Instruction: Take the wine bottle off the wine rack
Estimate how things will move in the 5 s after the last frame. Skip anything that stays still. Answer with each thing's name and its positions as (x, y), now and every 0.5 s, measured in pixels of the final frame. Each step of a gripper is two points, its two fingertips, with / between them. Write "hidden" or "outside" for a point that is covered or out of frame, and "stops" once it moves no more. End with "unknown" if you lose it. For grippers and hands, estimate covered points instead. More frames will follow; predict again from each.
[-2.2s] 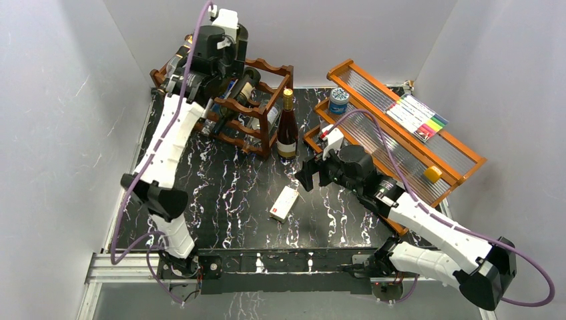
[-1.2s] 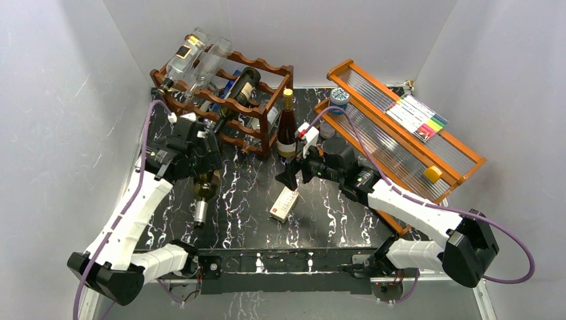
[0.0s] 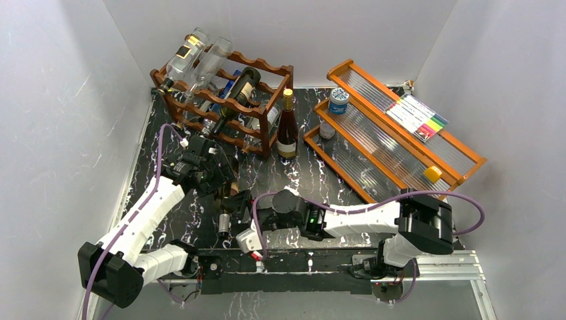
dark green wine bottle with brown label: (228, 190) (229, 191) (230, 192) (234, 193) (249, 190) (292, 170) (302, 155) stops
robot's left gripper: (216, 189)/(234, 179) (217, 190)/(236, 180) (218, 192)/(236, 182) (215, 188)/(238, 175) (195, 158)/(222, 148) (191, 155)/(218, 146) (190, 151)/(219, 144) (190, 151)/(219, 145) (191, 127)/(222, 124) (192, 85)/(224, 88) (191, 47)/(219, 54)
robot's right gripper: (229, 227)/(221, 203) (222, 229)/(213, 214) (214, 222)/(211, 214) (218, 222)/(215, 214) (235, 193)/(237, 183) (284, 139)/(292, 133) (295, 126)/(304, 122) (292, 130)/(301, 125) (294, 131)/(318, 117) (309, 163)/(330, 147) (315, 168)/(337, 155)

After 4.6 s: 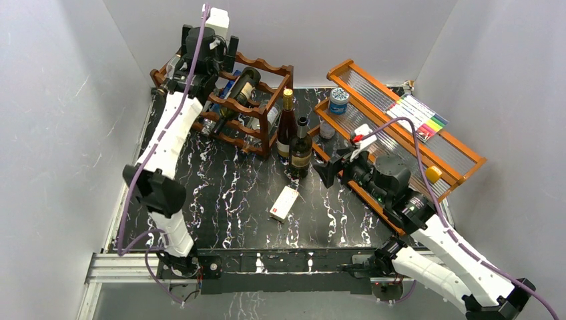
clear unlabelled glass bottle: (209, 67) (209, 67) (209, 67) (209, 67) (209, 66) (206, 63) (196, 78) (177, 115) (173, 168) (203, 194) (218, 202)
robot's left gripper: (192, 48)/(222, 55) (192, 50)/(219, 59) (198, 55)/(223, 63) (198, 61)/(223, 69) (199, 62)/(219, 68) (199, 56)/(220, 59) (186, 58)/(208, 57) (154, 124)/(178, 117) (170, 175)/(188, 163) (203, 197)/(214, 180) (215, 202)/(223, 184)
robot's right gripper: (314, 164)/(336, 150) (313, 172)/(335, 158) (310, 173)/(331, 160) (309, 173)/(330, 161) (307, 173)/(328, 161) (307, 172)/(328, 160) (305, 170)/(326, 158) (299, 171)/(319, 159) (291, 169)/(309, 157) (253, 203)/(262, 176) (226, 221)/(227, 192)

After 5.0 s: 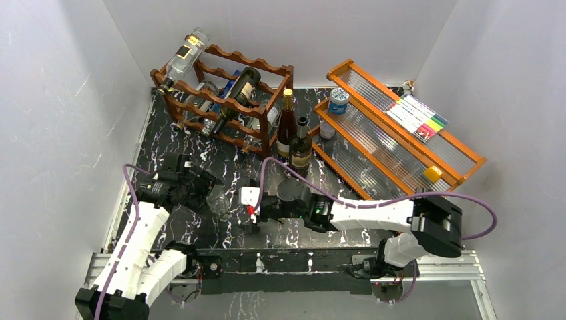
clear unlabelled glass bottle: (218, 202) (226, 202) (227, 200) (237, 196) (268, 184) (305, 172) (320, 168) (320, 159) stops
robot's left gripper: (213, 202)/(222, 184) (222, 205)/(229, 186) (227, 203)/(232, 183) (228, 204)/(235, 177) (205, 182)/(219, 158) (202, 175)/(219, 155) (201, 175)/(218, 155) (200, 176)/(218, 156) (186, 154)/(209, 138) (178, 111)/(209, 104) (180, 67)/(208, 76)
robot's right gripper: (232, 223)/(233, 193) (218, 216)/(221, 191) (216, 208)/(218, 194) (225, 191)/(229, 181) (260, 162)/(267, 153) (304, 152)/(313, 146) (318, 134)/(328, 130) (311, 136)/(319, 132) (308, 140)/(332, 128) (321, 154)/(346, 143) (324, 161)/(348, 150)

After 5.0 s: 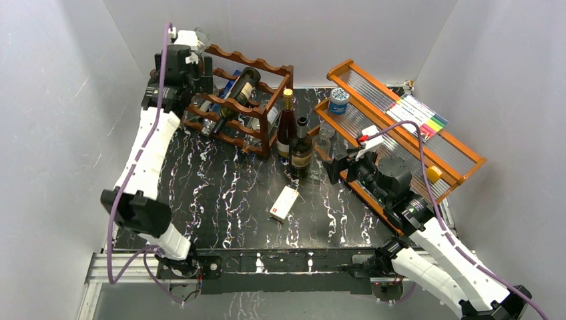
clear square bottle with black and gold label: (185, 57) (185, 57) (185, 57) hidden hidden hidden hidden (182, 112) (196, 161) (215, 179) (226, 191)
robot's left gripper: (172, 81)/(203, 82) (186, 50)/(212, 64) (184, 44)/(207, 58) (169, 51)/(193, 62) (174, 54)/(191, 62) (173, 54)/(191, 61) (176, 50)/(195, 58) (168, 62)/(192, 64) (177, 135)/(198, 131) (202, 181)/(216, 167) (224, 193)/(230, 174)
robot's right gripper: (323, 160)/(347, 149) (322, 163)/(346, 152) (314, 164)/(337, 156) (314, 163)/(337, 155) (314, 163)/(337, 155) (314, 162)/(337, 154) (316, 160)/(339, 152) (317, 161)/(340, 151) (306, 158)/(327, 146) (288, 168)/(303, 153) (252, 204)/(262, 178)

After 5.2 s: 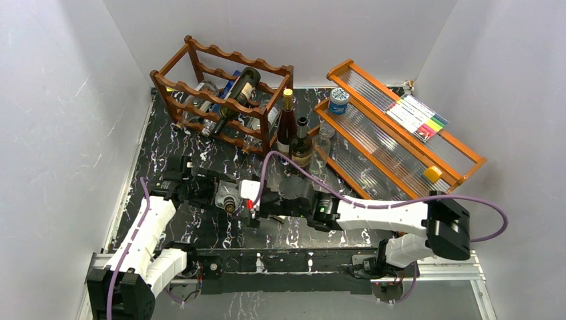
clear square bottle with black and gold label: (227, 194) (227, 194) (231, 192) (258, 186) (298, 178) (325, 174) (330, 171) stops
robot's left gripper: (230, 201)/(234, 181) (232, 201)/(235, 181) (234, 201)/(238, 174) (216, 184)/(227, 160) (210, 176)/(226, 157) (213, 174)/(228, 156) (212, 175)/(228, 157) (210, 165)/(230, 154) (203, 152)/(220, 141) (215, 144)/(222, 131) (220, 132)/(221, 123)
robot's right gripper: (231, 216)/(235, 188) (221, 206)/(223, 192) (224, 190)/(228, 180) (250, 174)/(256, 165) (299, 160)/(308, 152) (319, 152)/(329, 147) (325, 144)/(335, 141) (319, 147)/(344, 138) (329, 152)/(356, 141) stops

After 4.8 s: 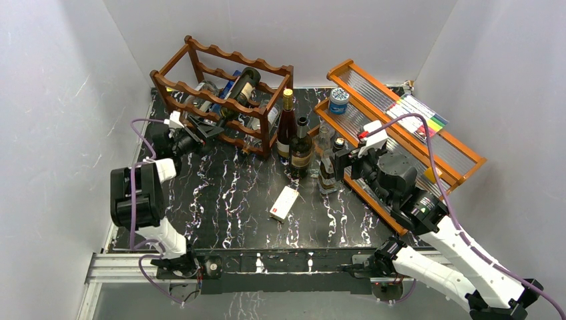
dark wine bottle with black and cream label: (236, 97) (236, 97) (236, 97) (237, 99) (237, 100) (236, 102) (234, 103) (232, 104) (227, 109) (222, 120) (217, 131)
robot's left gripper: (217, 142)/(222, 129) (220, 131)/(222, 122) (226, 129)/(226, 121) (226, 126)/(226, 120) (226, 128)/(225, 122) (226, 129)/(224, 123) (223, 130)/(220, 122) (222, 133)/(221, 129) (221, 137)/(220, 134) (217, 149)/(217, 145) (213, 160)/(214, 156)
robot's right gripper: (331, 155)/(358, 144) (331, 155)/(358, 144) (330, 155)/(358, 143) (330, 155)/(357, 144) (330, 155)/(357, 144) (330, 155)/(357, 144) (328, 155)/(355, 144) (328, 156)/(355, 144) (326, 156)/(353, 144) (323, 153)/(350, 140) (318, 151)/(343, 135)

